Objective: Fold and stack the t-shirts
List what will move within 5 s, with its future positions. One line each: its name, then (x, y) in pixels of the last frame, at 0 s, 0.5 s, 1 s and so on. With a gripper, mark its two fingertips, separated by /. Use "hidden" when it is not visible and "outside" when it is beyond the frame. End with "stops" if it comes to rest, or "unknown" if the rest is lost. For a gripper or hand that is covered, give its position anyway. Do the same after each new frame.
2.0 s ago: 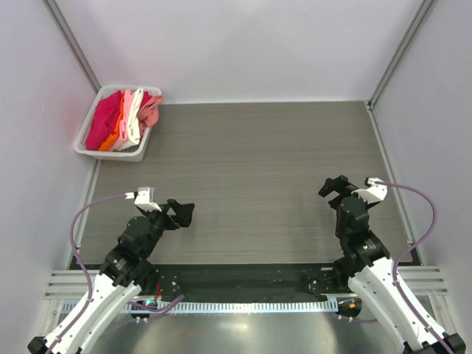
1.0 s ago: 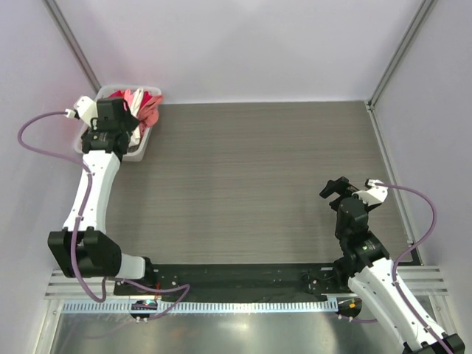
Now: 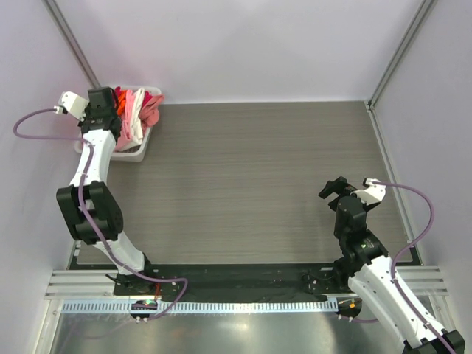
orange t-shirt: (116, 112) (114, 117) (114, 123) (115, 129) (115, 132) (115, 133) (116, 133) (138, 115) (263, 136) (261, 178) (257, 190)
crimson t-shirt: (103, 118) (102, 123) (100, 132) hidden hidden hidden (96, 133) (94, 145) (88, 152) stops
robot's left gripper: (100, 122)/(100, 122) (90, 97)/(90, 97) (92, 96)/(92, 96) (112, 117)/(114, 97) (105, 115)/(112, 95) (108, 135)/(121, 119) (117, 136)/(117, 136) (114, 89)/(114, 88) (252, 117)/(253, 117) (198, 200)/(217, 186) (251, 185)/(272, 192)
robot's right gripper: (329, 182)/(351, 196) (329, 182)/(351, 196) (329, 183)/(350, 196) (325, 184)/(348, 197) (326, 183)/(348, 196) (326, 183)/(348, 196) (326, 183)/(348, 196) (326, 183)/(348, 196) (326, 183)/(348, 196) (328, 182)/(349, 194) (325, 183)/(341, 192)

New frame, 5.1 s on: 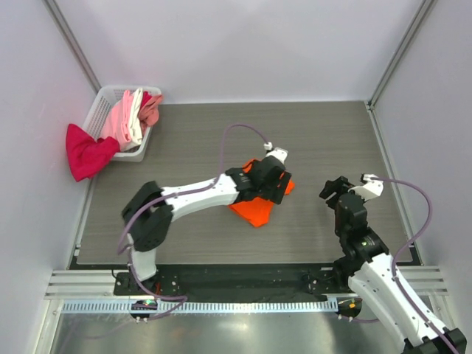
orange t-shirt: (257, 190) (255, 190) (249, 190) (247, 189) (247, 183) (246, 170) (250, 169) (247, 194) (247, 184) (250, 200) (255, 214)
robot's left gripper: (260, 186)/(280, 194) (262, 199)/(263, 200) (226, 166)/(227, 166) (218, 167)/(218, 167) (217, 167)/(217, 167) (213, 157)/(213, 157) (176, 119)/(177, 119) (171, 172)/(171, 172) (146, 163)/(147, 163) (166, 153)/(184, 141) (177, 192)/(195, 183)
robot's right gripper: (328, 182)/(344, 191) (328, 185)/(344, 194) (315, 184)/(331, 191) (279, 180)/(287, 184) (267, 165)/(277, 170) (277, 157)/(278, 157) (344, 102)/(345, 102) (345, 172)/(345, 172) (366, 159)/(366, 159) (336, 145)/(358, 157) (328, 174)/(344, 184)

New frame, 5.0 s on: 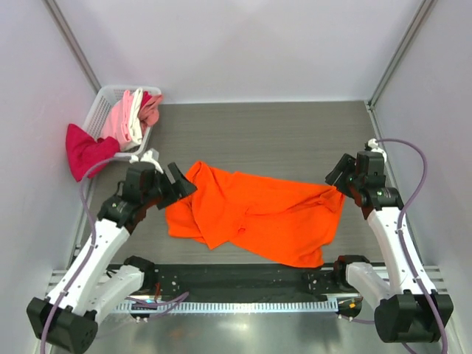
robot's left gripper: (179, 196)/(197, 187) (199, 242)/(214, 238) (209, 237)/(218, 234) (218, 219)/(218, 219) (195, 222)/(216, 212) (193, 235)/(209, 226) (202, 237)/(213, 230) (212, 235)/(217, 231) (218, 229)/(218, 229) (201, 191)/(201, 191) (185, 153)/(185, 153)
robot's right gripper: (328, 177)/(343, 186) (327, 181)/(341, 190) (326, 183)/(341, 192) (326, 188)/(338, 198) (322, 194)/(337, 208) (324, 198)/(335, 211) (321, 204)/(331, 215) (320, 202)/(330, 214) (319, 202)/(330, 214) (317, 205)/(329, 217) (316, 203)/(327, 214)

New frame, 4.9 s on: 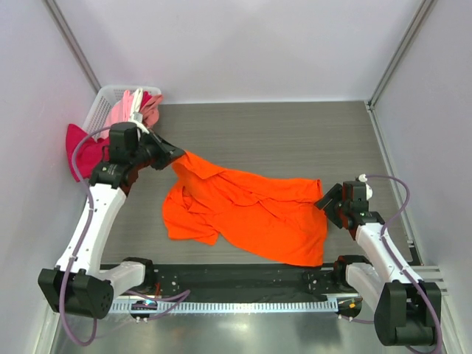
orange t-shirt: (249, 212) (249, 212) (249, 212) (245, 191) (241, 165) (242, 170) (243, 176) (248, 132) (256, 87) (257, 151) (254, 178)
robot's left gripper: (184, 152)/(185, 151) (185, 155)/(185, 154) (183, 155)/(183, 154) (178, 146)/(178, 145) (150, 103)/(150, 103) (119, 95)/(119, 95) (128, 63)/(128, 63) (158, 31)/(158, 31) (169, 77)/(169, 77) (182, 175)/(182, 175) (180, 203)/(180, 203)
robot's right gripper: (316, 204)/(328, 215) (314, 199)/(321, 205) (312, 197)/(315, 200) (320, 168)/(320, 168) (347, 118)/(348, 118) (429, 125)/(429, 125) (387, 114)/(387, 114) (352, 73)/(352, 73) (346, 98)/(346, 98) (341, 176)/(341, 176) (342, 204)/(342, 204)

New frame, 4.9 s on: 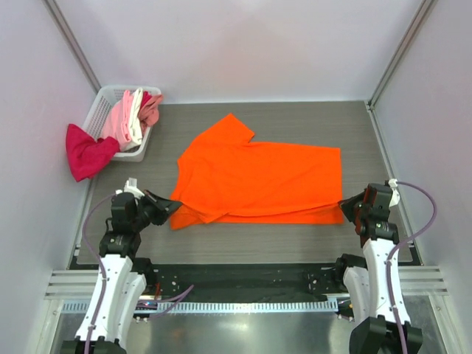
robot's left gripper: (180, 203)/(180, 202) (180, 190)/(180, 189) (190, 175)/(190, 175) (192, 167)/(193, 167) (198, 155)/(198, 155) (191, 160)/(210, 151) (179, 198)/(196, 185) (181, 201)/(195, 187) (181, 206)/(192, 194) (183, 199)/(186, 196) (181, 186)/(181, 186)
robot's right gripper: (341, 203)/(341, 203) (344, 211)/(344, 211) (343, 206)/(344, 206) (343, 199)/(344, 199) (341, 194)/(341, 195) (335, 185)/(346, 199) (336, 209)/(343, 220) (334, 213)/(337, 218) (336, 215)/(336, 215) (336, 215)/(336, 215) (337, 202)/(338, 202)

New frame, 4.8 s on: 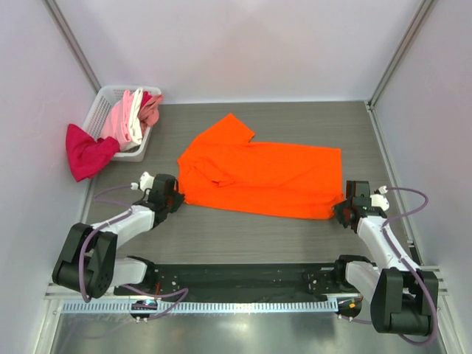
orange t-shirt: (257, 176) (252, 179) (249, 177) (246, 186) (246, 195) stops
robot's left gripper: (181, 197)/(181, 197) (175, 178)/(175, 178) (174, 197)/(174, 196) (168, 196)/(169, 196) (162, 231)/(172, 217) (161, 192)/(181, 176) (183, 138)/(202, 126) (191, 142)/(208, 130) (199, 139)/(214, 128) (212, 139)/(220, 134) (220, 142)/(220, 141)
robot's right gripper: (336, 213)/(336, 213) (341, 191)/(341, 191) (339, 203)/(340, 203) (341, 198)/(342, 198) (337, 215)/(344, 228) (340, 179)/(351, 191) (328, 164)/(339, 172) (326, 162)/(329, 165) stops

